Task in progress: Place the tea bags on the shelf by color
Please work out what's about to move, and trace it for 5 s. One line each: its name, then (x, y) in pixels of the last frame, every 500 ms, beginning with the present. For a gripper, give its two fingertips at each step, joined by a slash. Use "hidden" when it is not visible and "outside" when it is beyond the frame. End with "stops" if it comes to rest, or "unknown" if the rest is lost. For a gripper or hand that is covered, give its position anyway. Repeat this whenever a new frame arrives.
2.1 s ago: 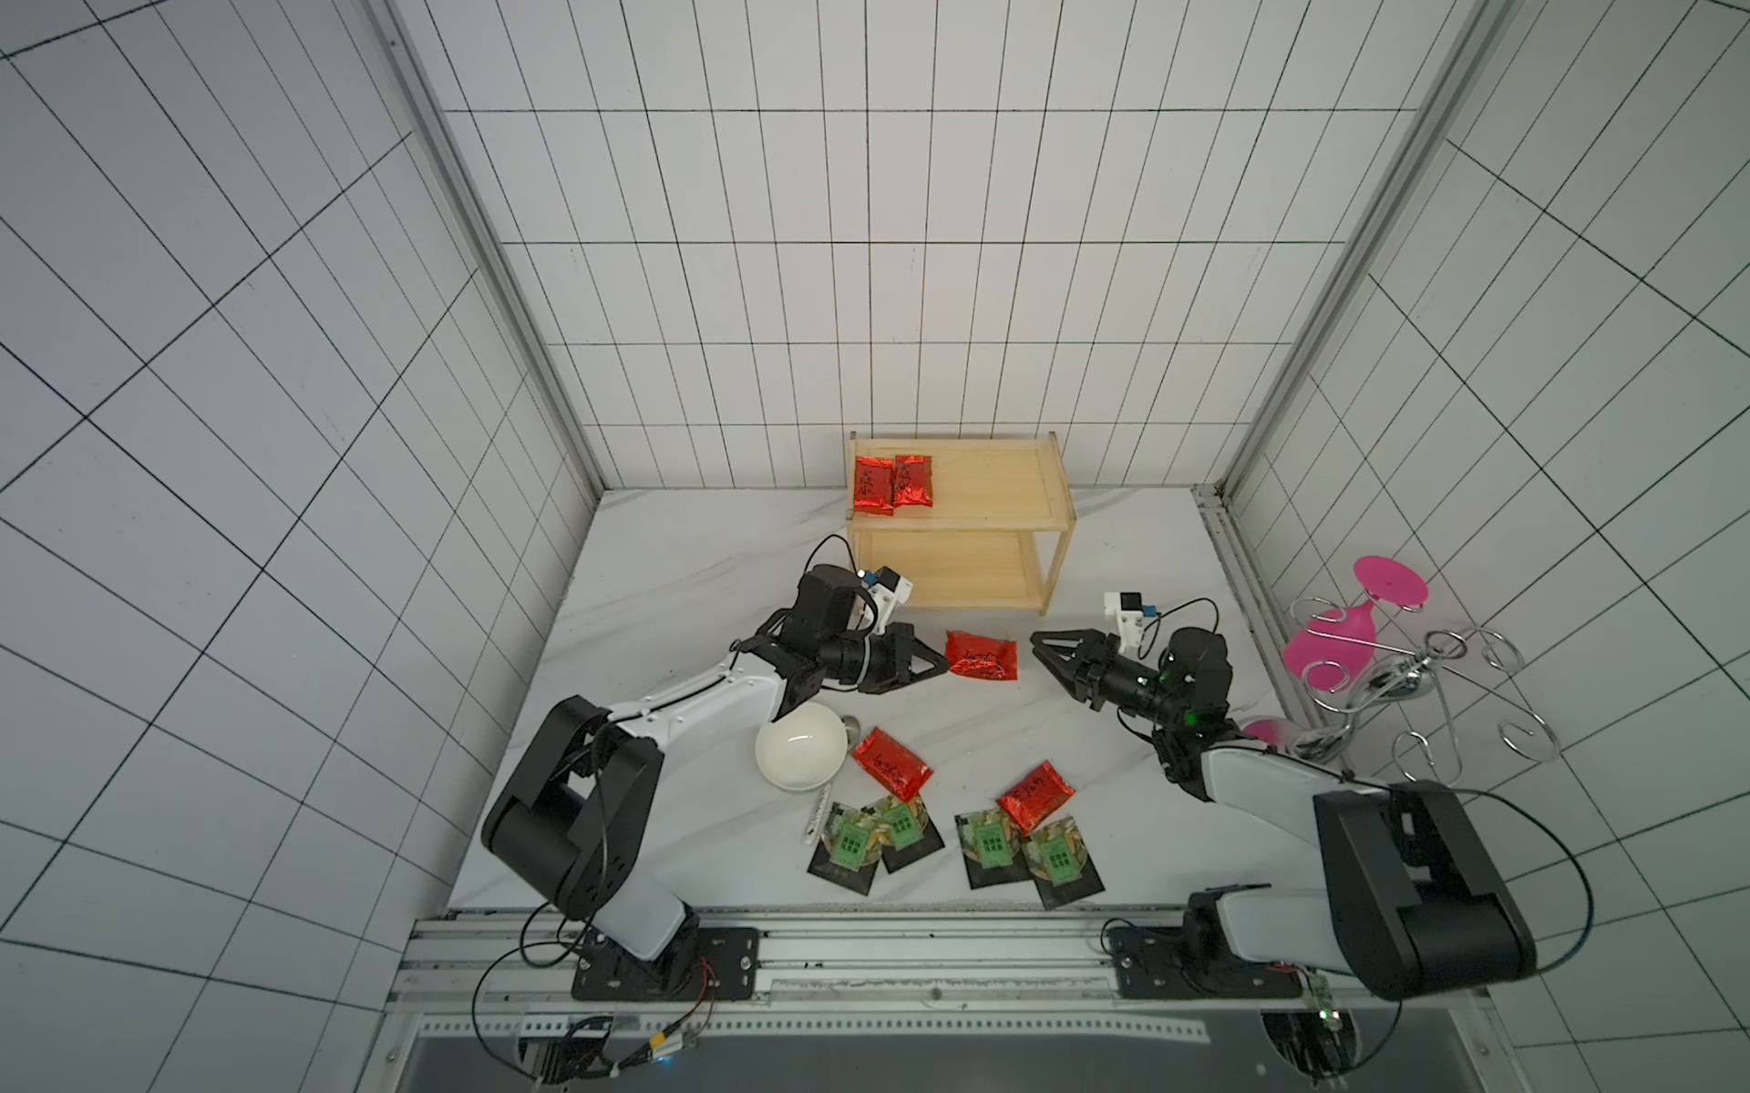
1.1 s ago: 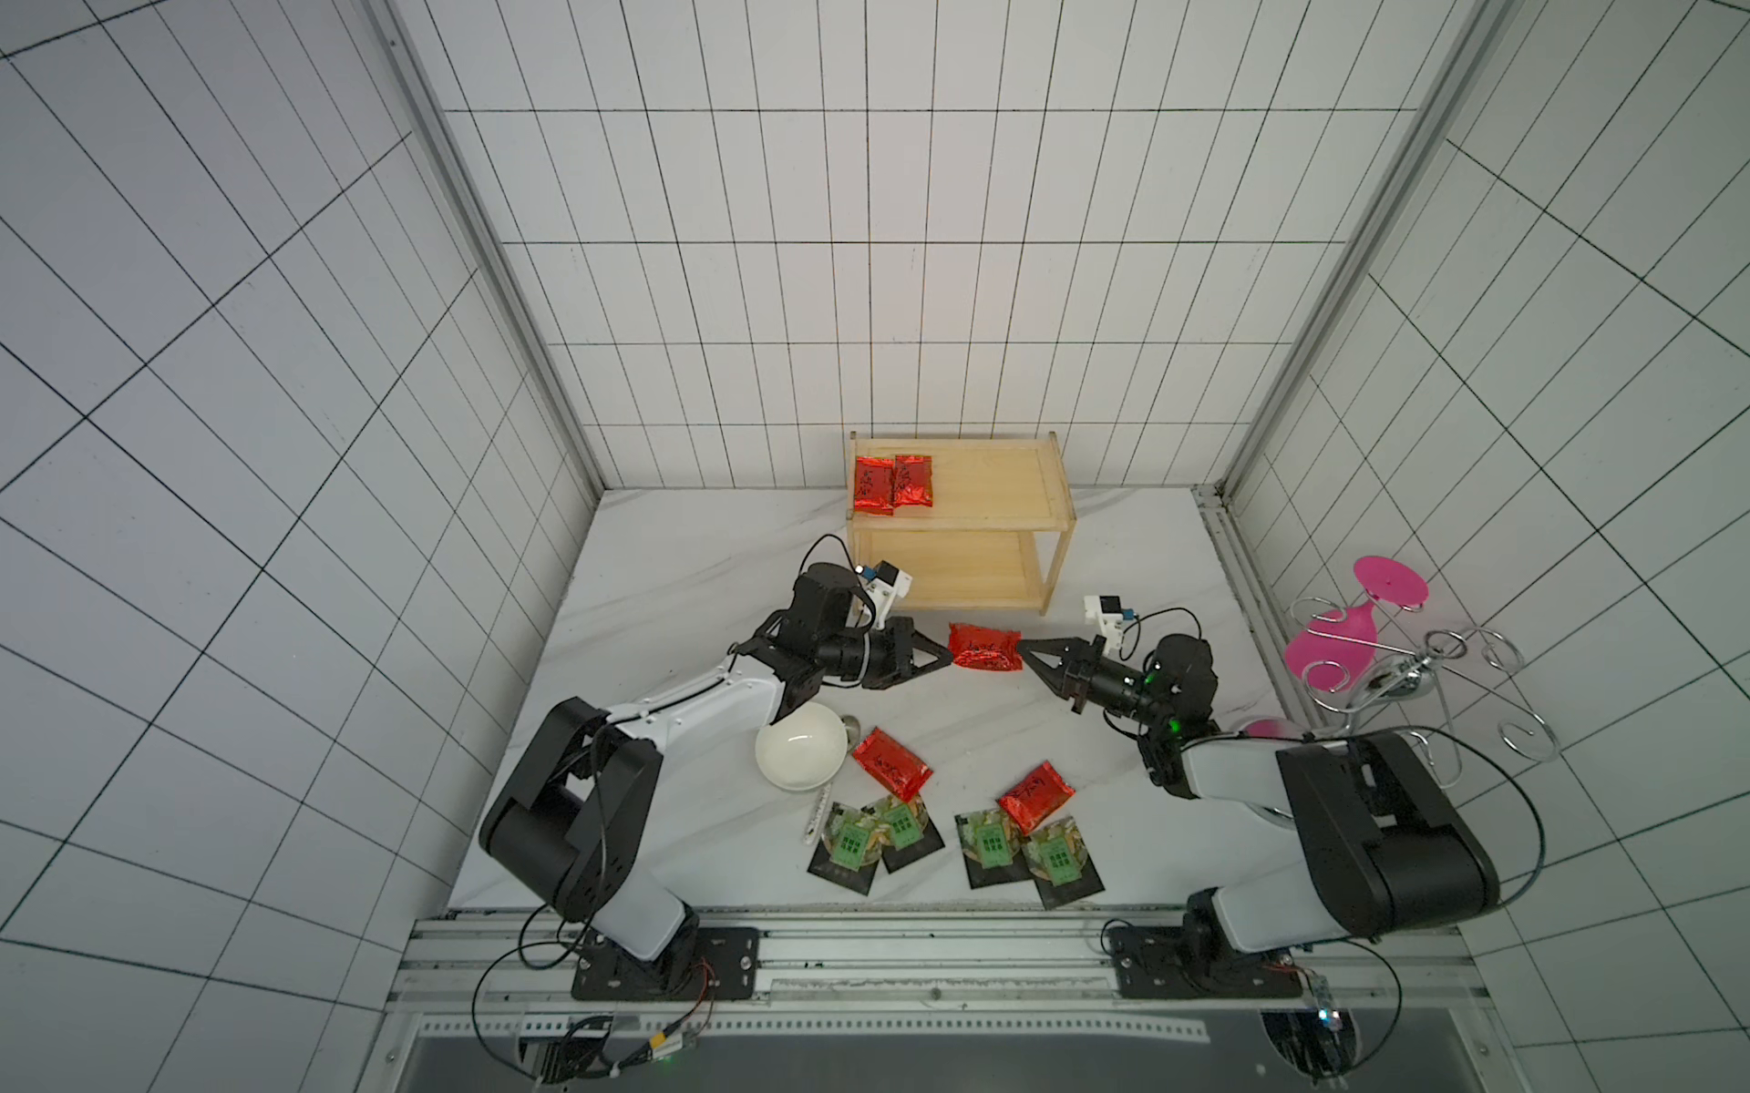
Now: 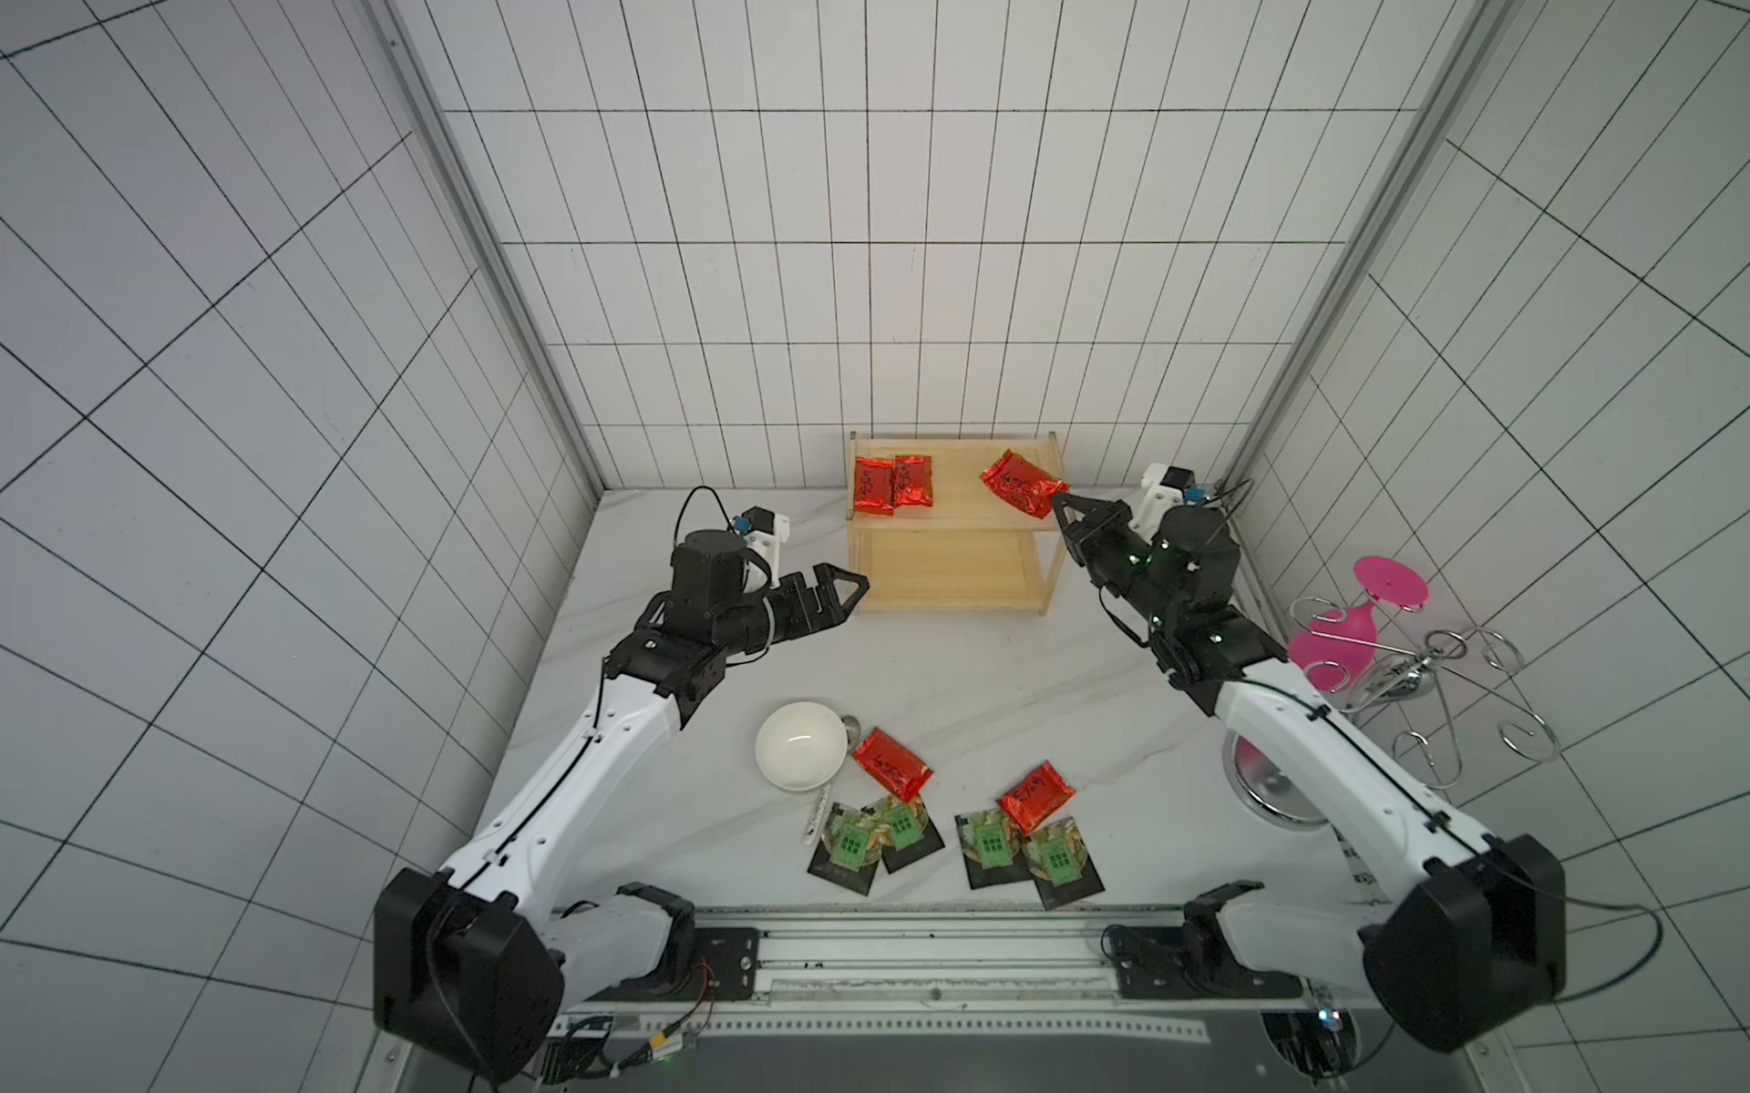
red tea bag: (1023, 484) (1000, 478) (976, 478) (959, 474) stops
robot's left gripper: (818, 600)/(866, 583) (783, 613)/(833, 590) (772, 611)/(822, 587) (772, 613)/(822, 590) (774, 615)/(824, 591) (772, 615)/(821, 591) (777, 612)/(837, 592) (749, 616)/(816, 595) (747, 613)/(811, 591) (760, 615)/(822, 595) (770, 619)/(830, 598)
robot's right gripper: (1054, 497)/(1054, 498) (1022, 480)/(1022, 481) (990, 494)/(992, 498) (971, 492)/(971, 493) (953, 484)/(958, 494) (946, 463)/(956, 480) (983, 467)/(1003, 478) (961, 479)/(983, 490) (951, 461)/(975, 475) (950, 460)/(973, 475) (994, 507)/(1027, 509)

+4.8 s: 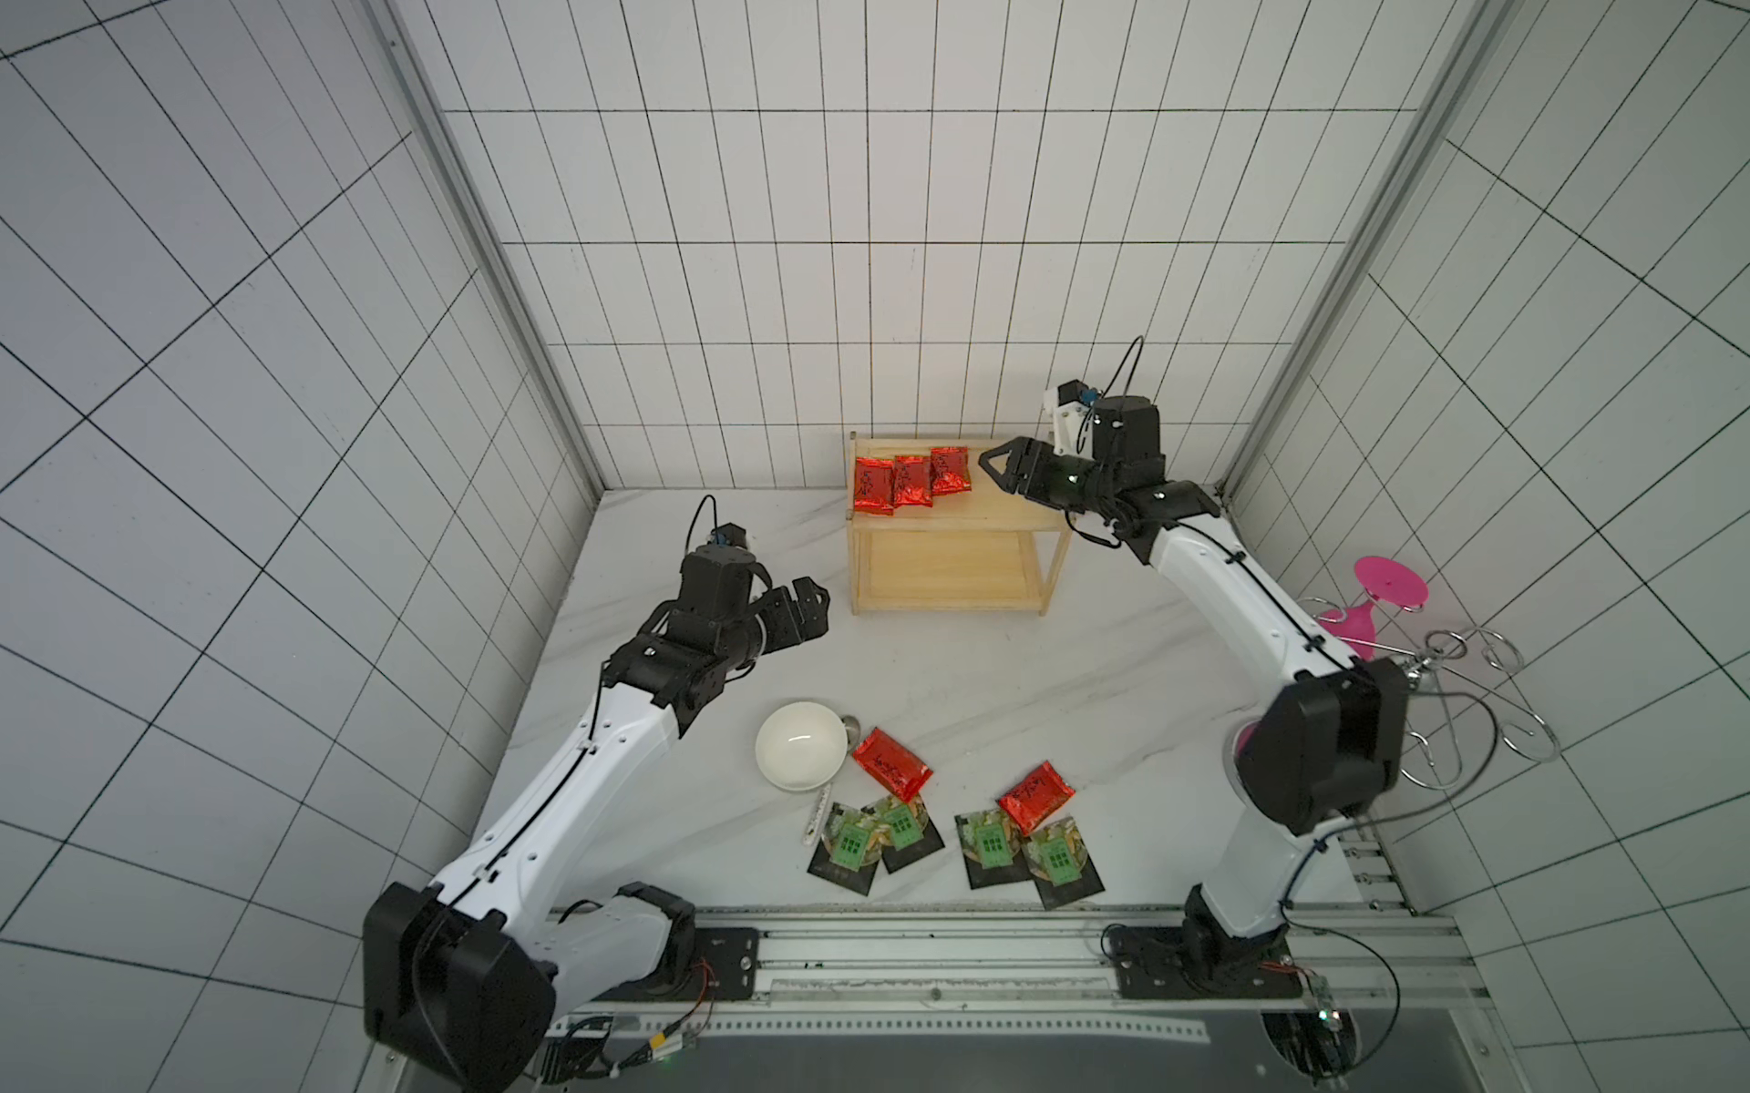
red tea bag: (891, 762) (891, 763) (892, 760) (913, 732) (947, 697) (949, 700) (949, 699) (951, 697) (951, 697) (953, 679) (955, 652)
robot's left gripper: (764, 616)/(826, 596) (772, 622)/(832, 600) (776, 627)/(834, 604) (780, 633)/(837, 610) (842, 670)/(889, 653) (894, 685)/(921, 677) (897, 694)/(922, 687) (902, 711)/(922, 704) (918, 705)/(925, 702) (915, 693)/(916, 693) (923, 652)/(923, 652)
robot's right gripper: (979, 458)/(1007, 469) (924, 728)/(966, 697) (883, 782)/(922, 731) (906, 741)/(945, 707) (946, 693)/(990, 668) (978, 679)/(985, 678) (979, 684)/(980, 684) (975, 688)/(975, 688) (974, 686)/(975, 686) (989, 659)/(993, 660) (1008, 639)/(1017, 649)

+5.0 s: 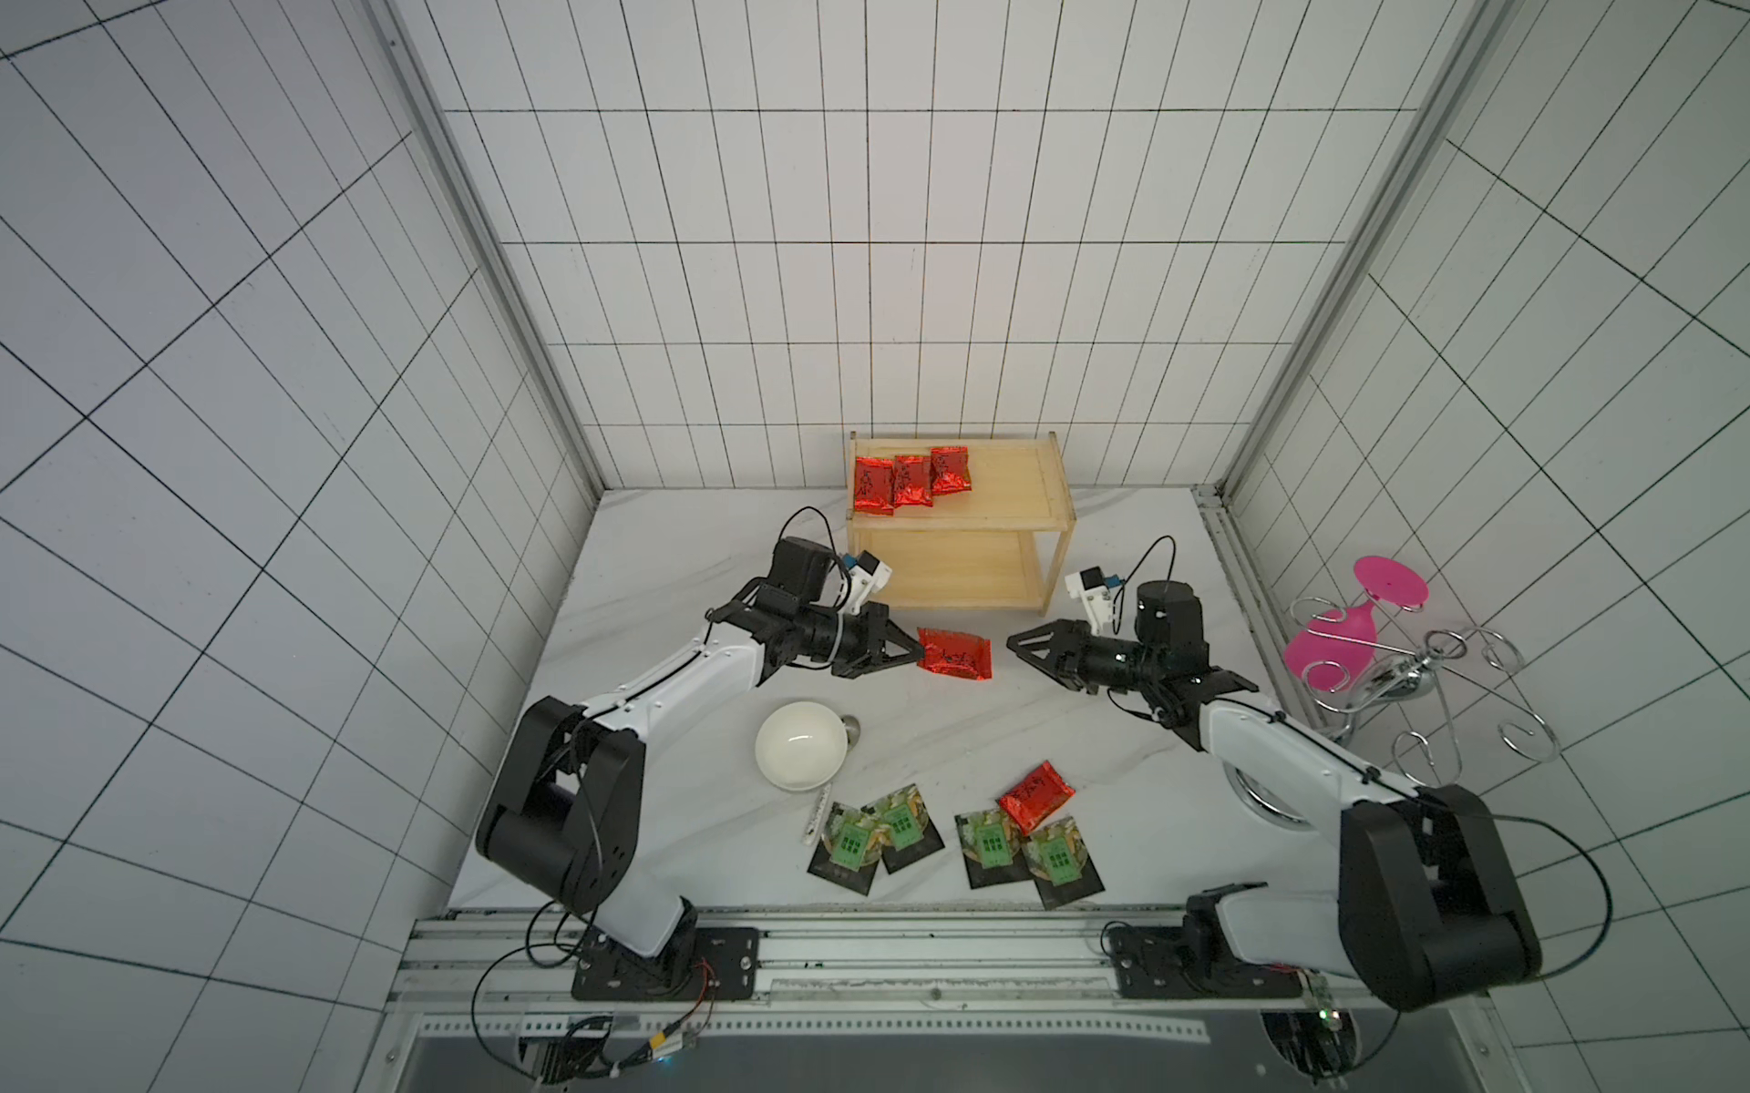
red tea bag: (954, 653) (962, 643) (968, 634) (968, 628) (974, 628) (1015, 551) (1039, 474) (1018, 465) (1002, 451) (987, 454) (987, 458)
robot's left gripper: (923, 654)/(923, 653) (930, 645)/(930, 645) (932, 639)/(932, 639) (933, 633)/(933, 632) (928, 633)/(928, 633) (857, 595)/(889, 581) (792, 621)/(833, 601) stops
robot's right gripper: (1008, 641)/(1017, 650) (1004, 616)/(1007, 628) (1002, 622)/(1004, 632) (1001, 626)/(1001, 629) (1011, 627)/(1011, 627) (1053, 552)/(1053, 553) (1054, 493)/(1054, 494) (1032, 484)/(1032, 485) (1015, 466)/(1015, 468) (1001, 471)/(1001, 472) (996, 471)/(997, 479)

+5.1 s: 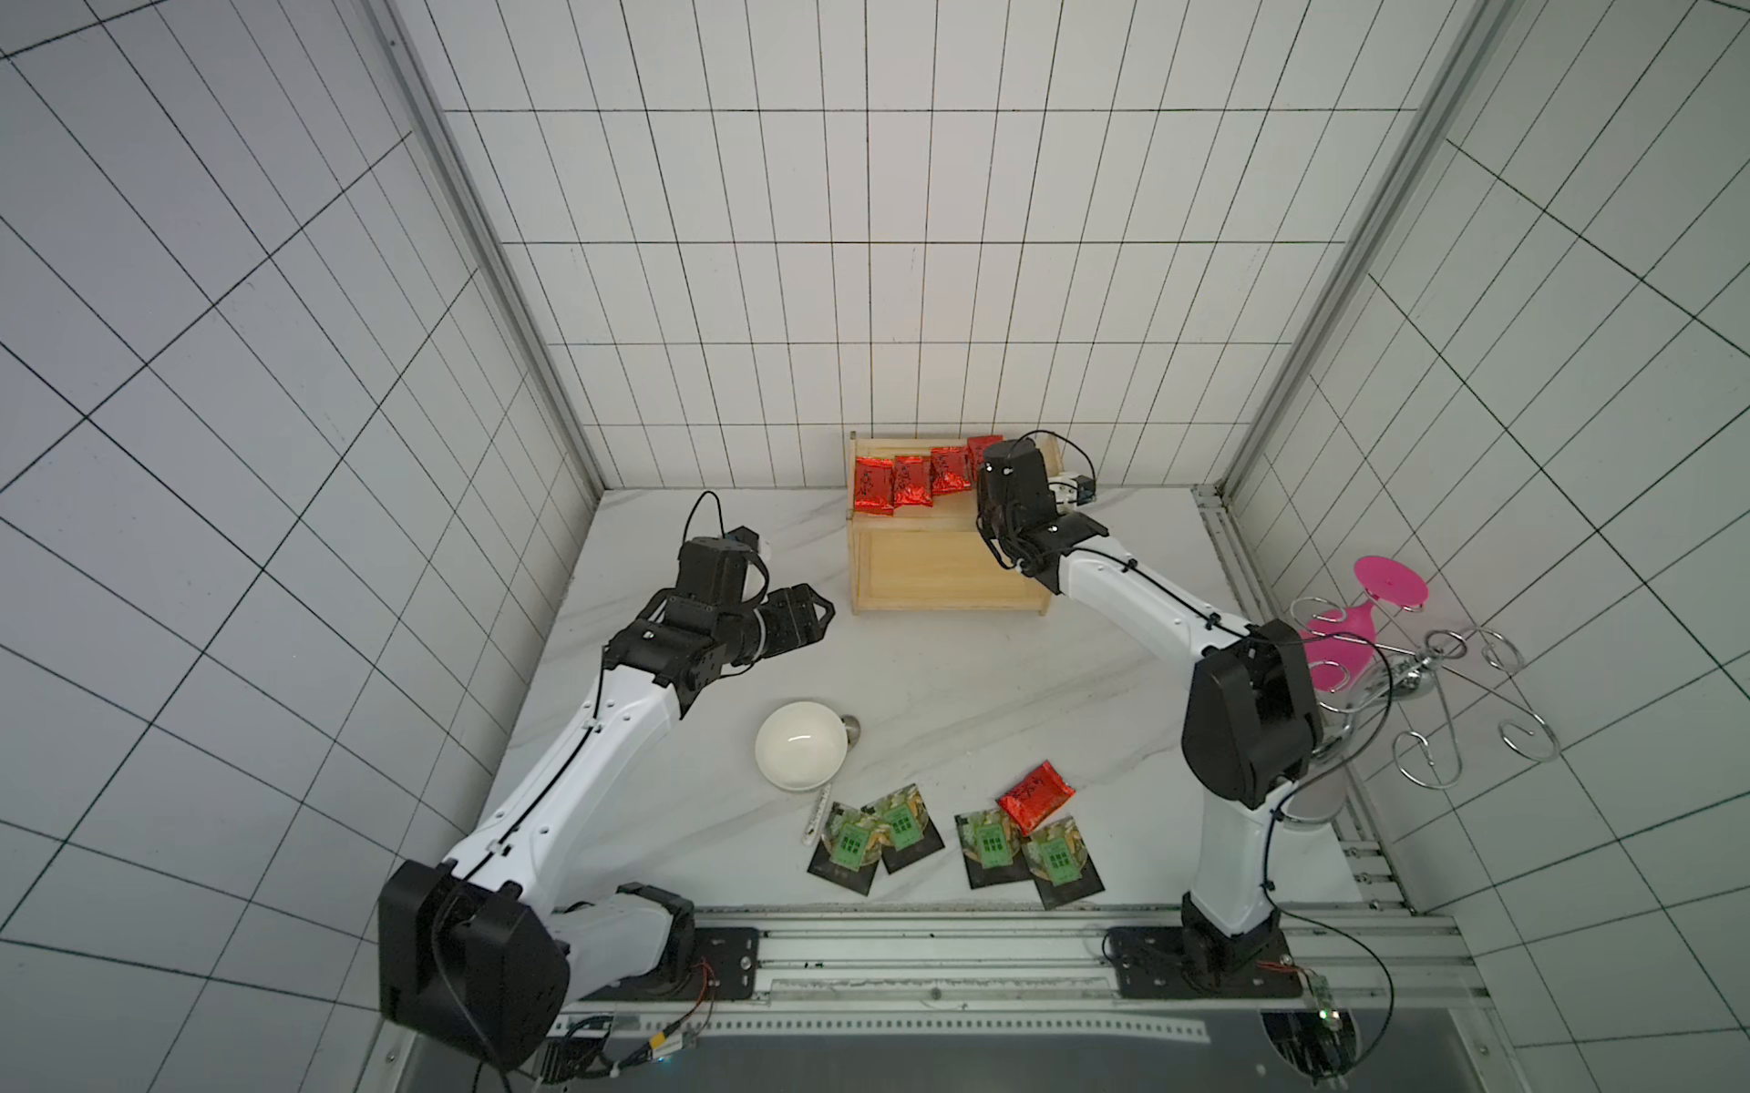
red tea bag: (1034, 795) (1034, 795) (1034, 795) (1034, 795) (1034, 795) hidden (1031, 746) (1029, 722) (1018, 725) (1007, 727) (998, 730)
robot's left gripper: (788, 626)/(832, 610) (787, 625)/(831, 610) (807, 633)/(852, 620) (850, 679)/(897, 667) (854, 681)/(900, 669) (854, 685)/(901, 673) (859, 689)/(903, 677) (862, 687)/(906, 674) (871, 690)/(911, 677) (929, 719)/(965, 712) (945, 711)/(977, 704)
robot's right gripper: (994, 471)/(995, 479) (989, 467)/(990, 485) (1012, 537)/(1033, 555) (1020, 778)/(1065, 772) (1009, 820)/(1071, 807) (1007, 800)/(1055, 793) (1002, 767)/(1051, 762) (996, 727)/(1045, 731) (982, 712)/(1019, 717) (999, 691)/(1016, 692) (1010, 733)/(1012, 733)

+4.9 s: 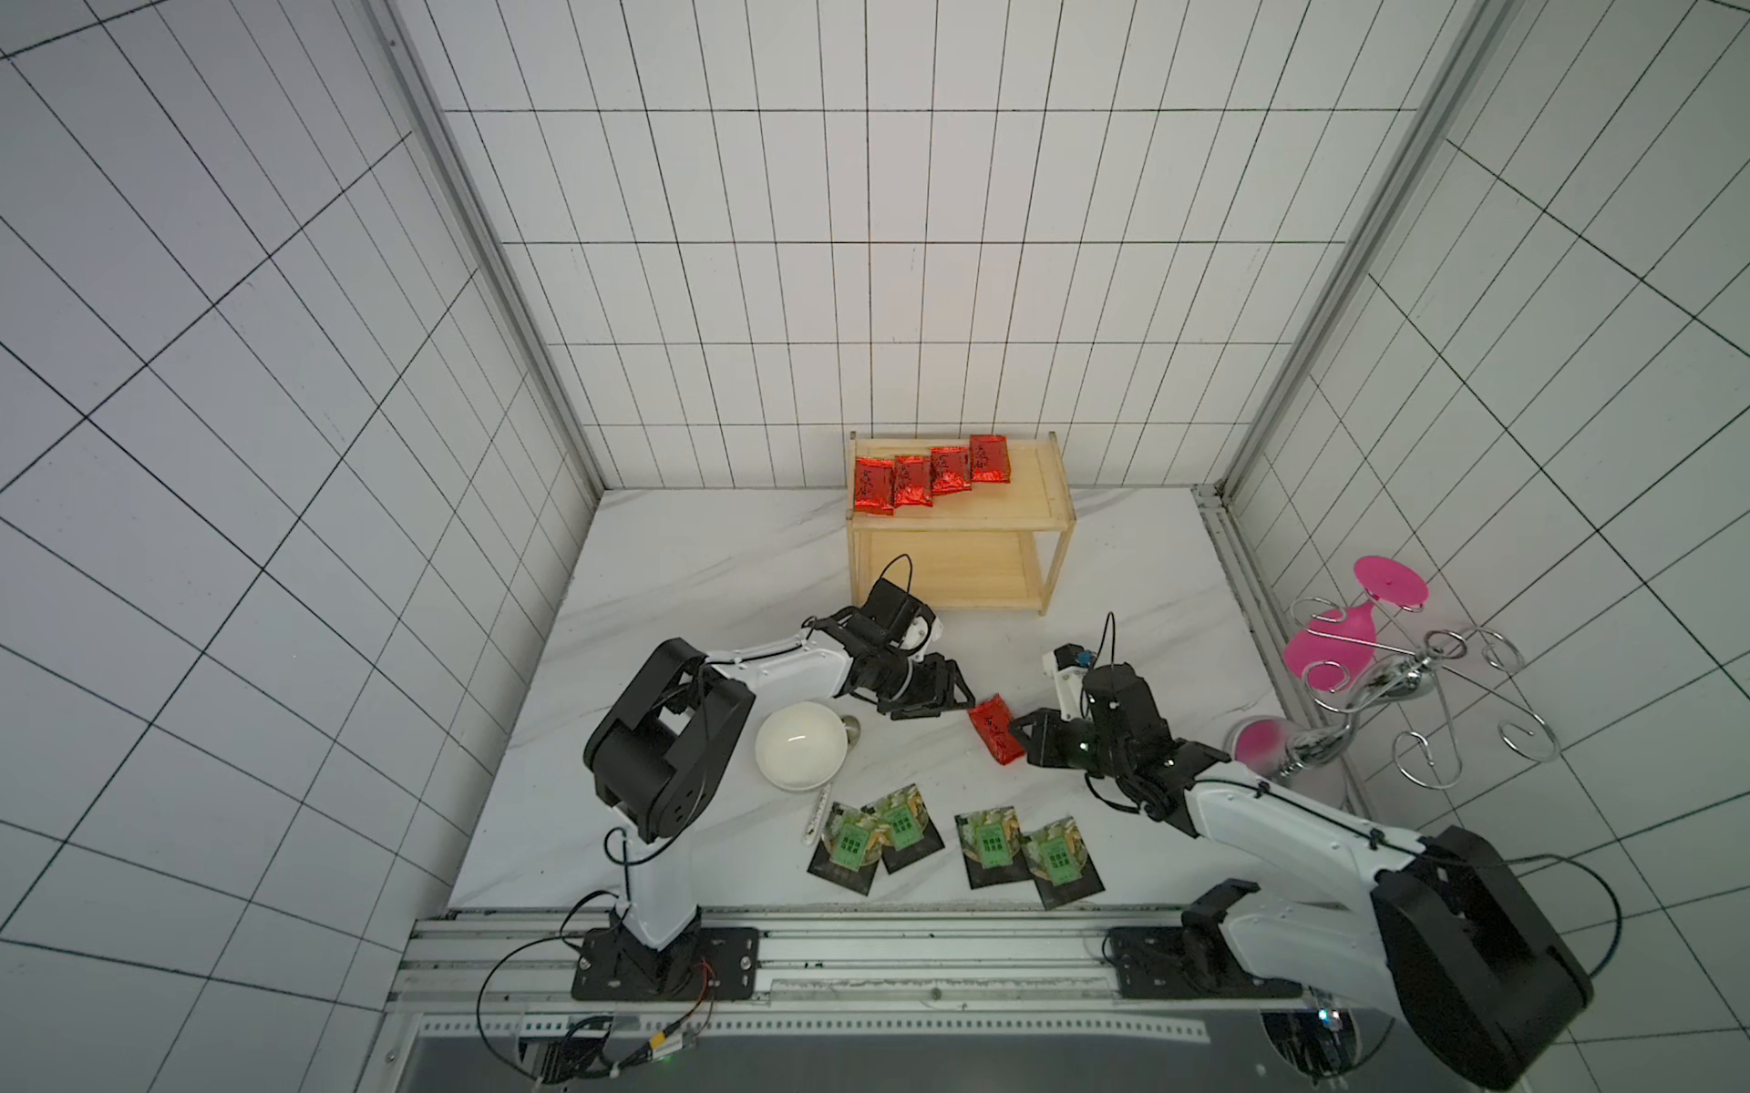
red tea bag: (998, 730) (1000, 730) (1001, 730) (1000, 730) (997, 728) (996, 712) (1001, 650) (1004, 648) (1006, 641) (1008, 650) (1040, 574)
robot's left gripper: (942, 712)/(975, 705) (958, 721)/(988, 716) (958, 725)/(985, 721) (960, 721)/(986, 718) (973, 718)/(980, 717) (973, 710)/(973, 710) (971, 646)/(971, 646) (973, 645)/(973, 645) (977, 638)/(977, 638) (976, 646)/(976, 646) (920, 610)/(948, 594)
robot's right gripper: (1008, 727)/(1011, 727) (1012, 745)/(1014, 745) (1018, 749)/(1018, 749) (1017, 750)/(1018, 750) (1016, 749)/(1017, 749) (1025, 736)/(1030, 737) (1036, 681)/(1044, 695) (1036, 659)/(1040, 675) (1024, 664)/(1025, 666) (1031, 672)/(1032, 672) (1062, 618)/(1062, 619)

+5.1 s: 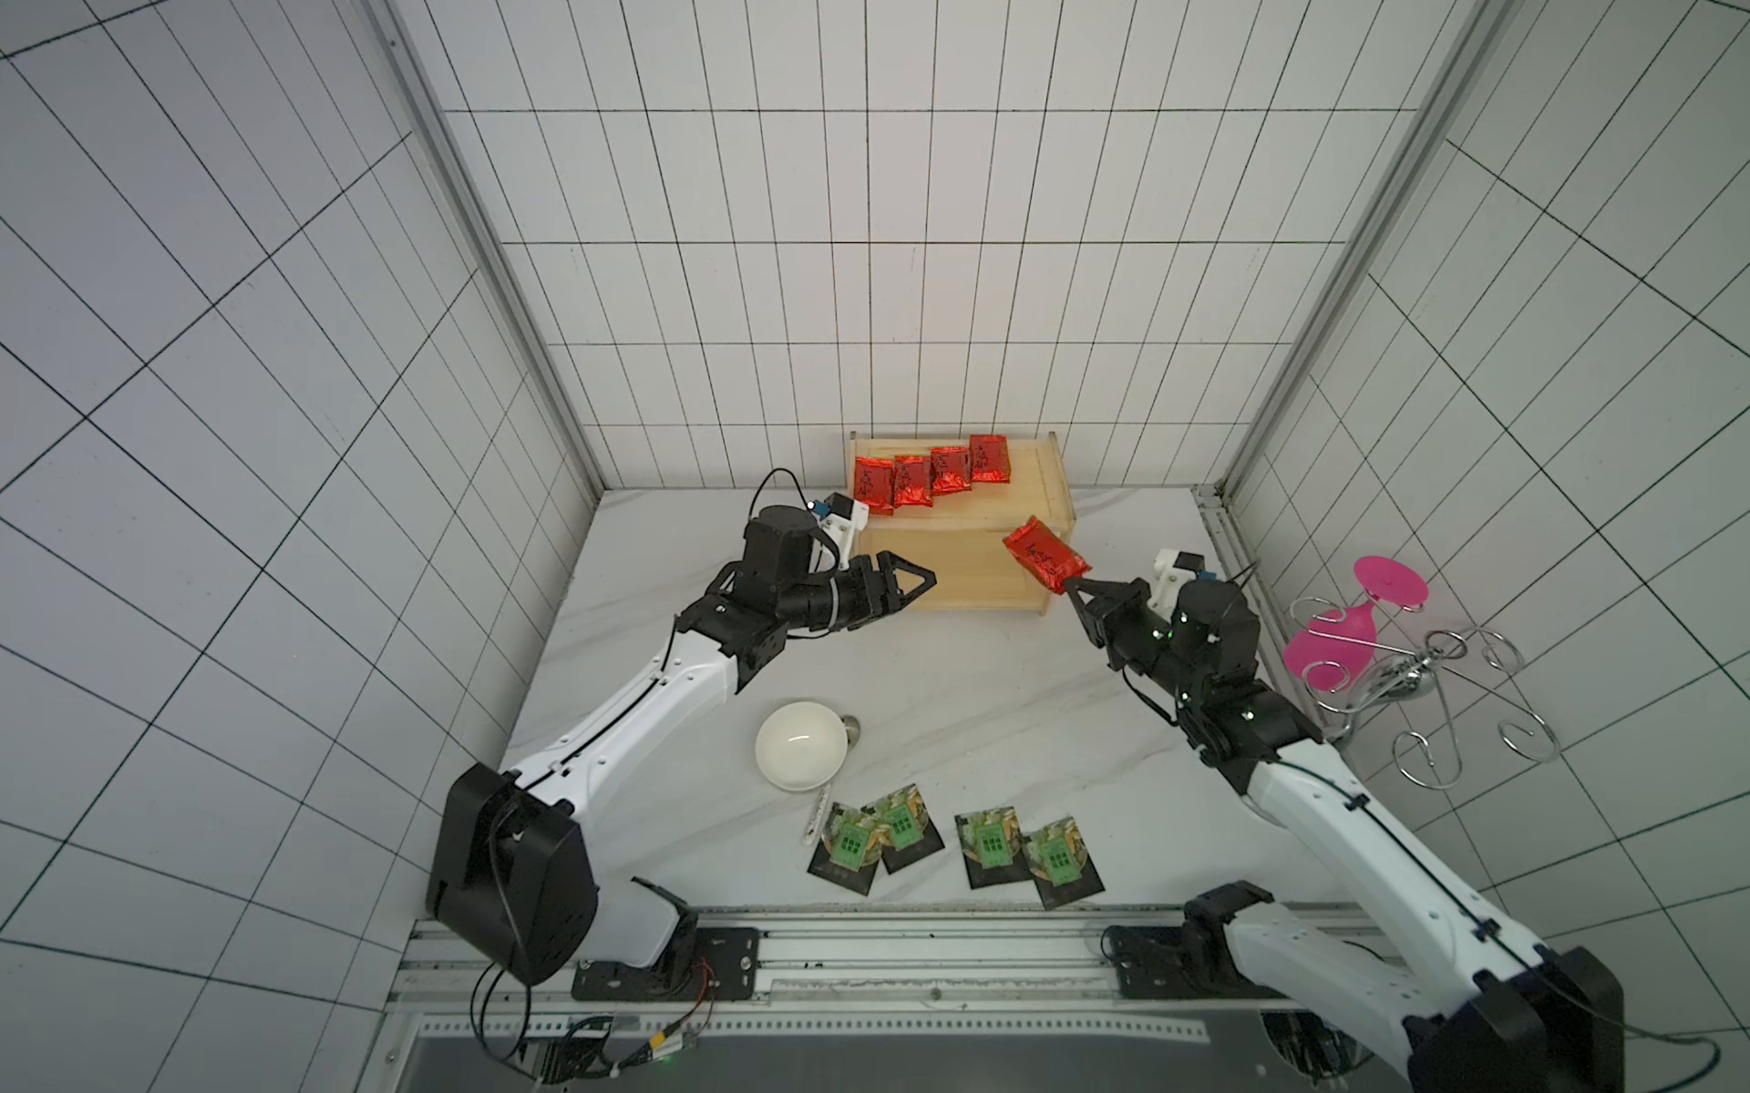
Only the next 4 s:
red tea bag: (1047, 555) (1065, 458) (1039, 456) stops
robot's left gripper: (903, 594)/(935, 580) (818, 616)/(854, 596) (803, 624)/(840, 604) (800, 626)/(837, 607) (800, 627)/(836, 607) (796, 628)/(832, 607) (788, 645)/(824, 623) stops
robot's right gripper: (1069, 581)/(1070, 582) (1069, 485)/(1069, 486) (1046, 478)/(1046, 479) (1037, 481)/(1037, 483) (1029, 471)/(1029, 486) (1031, 455)/(1036, 481) (961, 652)/(990, 646) (902, 814)/(928, 775) (900, 805)/(928, 768)

